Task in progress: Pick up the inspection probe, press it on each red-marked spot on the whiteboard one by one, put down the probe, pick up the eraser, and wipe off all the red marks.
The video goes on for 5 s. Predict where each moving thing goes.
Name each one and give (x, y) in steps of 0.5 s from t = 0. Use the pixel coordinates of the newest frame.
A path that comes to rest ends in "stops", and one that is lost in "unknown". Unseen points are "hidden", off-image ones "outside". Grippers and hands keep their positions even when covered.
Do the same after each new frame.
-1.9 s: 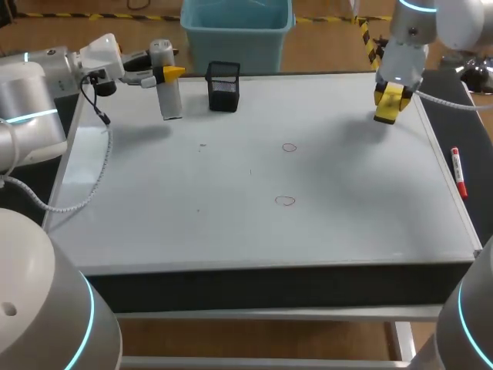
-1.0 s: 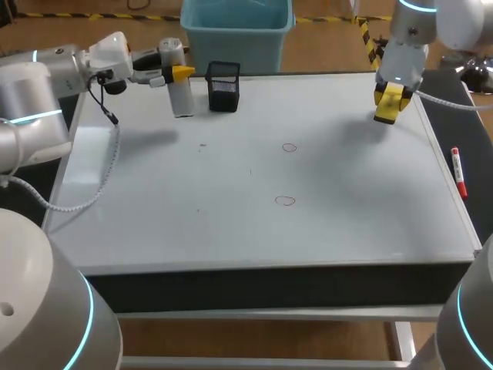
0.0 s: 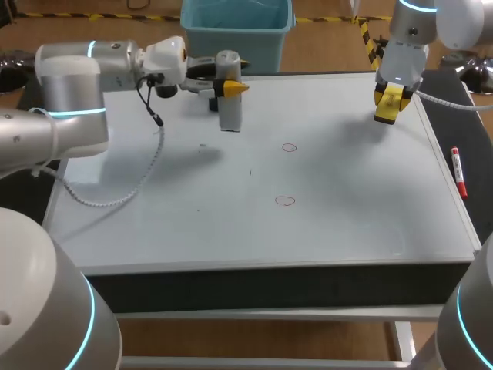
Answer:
grey cylindrical inspection probe: (230, 91) (257, 96) (274, 100) (284, 106) (287, 108) (289, 111) (290, 113) (287, 106) (257, 88) (215, 86) (185, 91)
robot's left gripper: (242, 73) (271, 78) (289, 83) (298, 90) (302, 94) (304, 97) (304, 97) (302, 92) (272, 70) (226, 64) (193, 71)

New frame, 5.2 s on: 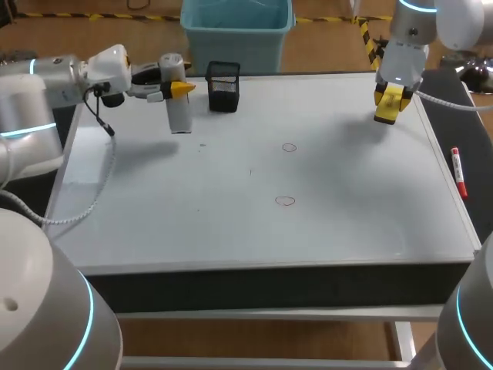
yellow whiteboard eraser: (390, 103) (390, 103) (348, 116) (307, 128) (285, 138) (281, 142) (285, 144) (291, 147) (304, 147) (314, 141) (337, 124)
robot's right gripper: (391, 104) (391, 104) (351, 115) (306, 127) (284, 137) (282, 141) (283, 143) (290, 145) (305, 144) (314, 141) (330, 123)

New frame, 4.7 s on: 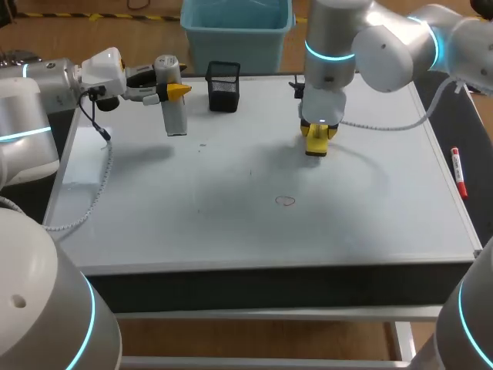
grey cylindrical inspection probe: (172, 96) (172, 96) (172, 96) (172, 96) (177, 98) (223, 124) (274, 159) (285, 163) stops
yellow whiteboard eraser: (317, 137) (350, 116) (382, 103) (388, 103) stops
robot's left gripper: (181, 76) (181, 76) (181, 76) (181, 76) (188, 79) (237, 108) (289, 144) (300, 147) (301, 150) stops
robot's right gripper: (319, 134) (352, 113) (384, 102) (393, 103) stops

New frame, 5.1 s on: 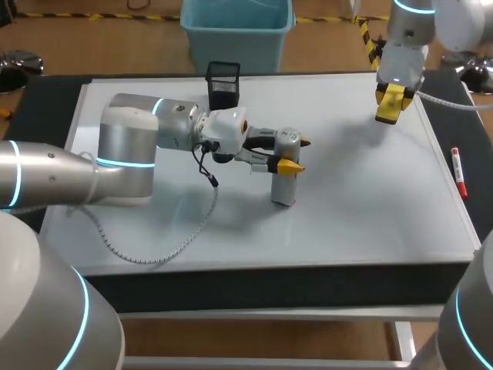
grey cylindrical inspection probe: (286, 166) (286, 166) (253, 143) (220, 119) (189, 119) (158, 119) stops
yellow whiteboard eraser: (391, 103) (391, 103) (391, 103) (391, 103) (391, 103) (391, 103) (381, 108) (340, 135) (298, 173) (287, 184) (277, 196)
robot's left gripper: (301, 153) (301, 153) (279, 124) (233, 101) (193, 98) (167, 99) stops
robot's right gripper: (393, 103) (393, 103) (393, 103) (393, 103) (393, 103) (393, 103) (384, 107) (346, 132) (303, 169) (283, 185) (279, 192)

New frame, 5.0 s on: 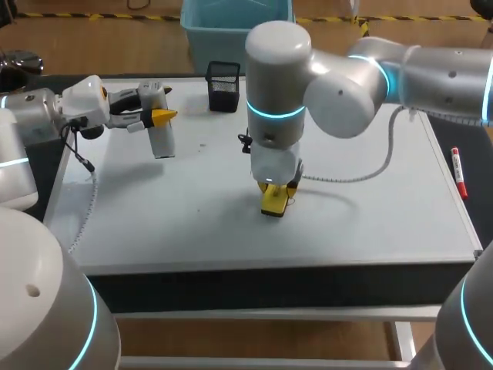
yellow whiteboard eraser: (277, 196) (282, 196) (290, 196) (306, 192) (315, 185) (325, 171) (329, 162) (331, 137) (327, 105) (322, 84) (314, 81)
robot's right gripper: (279, 192) (281, 194) (293, 192) (311, 190) (316, 181) (331, 161) (332, 162) (336, 133) (327, 101) (323, 80) (313, 76)

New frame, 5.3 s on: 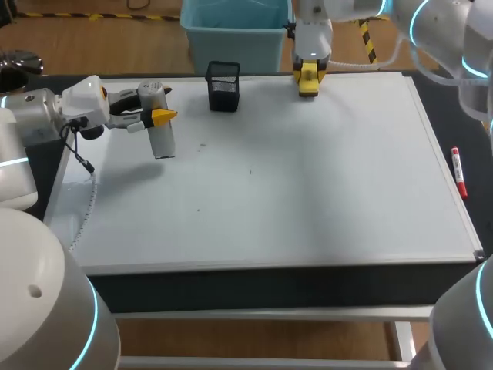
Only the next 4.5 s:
grey cylindrical inspection probe: (158, 119) (158, 119) (158, 119) (158, 119) (158, 119) (158, 119) (158, 119) (164, 115) (179, 77) (195, 39)
robot's left gripper: (166, 100) (166, 100) (166, 100) (166, 100) (166, 100) (166, 100) (166, 100) (174, 94) (190, 45) (206, 19)
robot's right gripper: (310, 78) (307, 84) (308, 86) (309, 77) (324, 64) (340, 49) (358, 38) stops

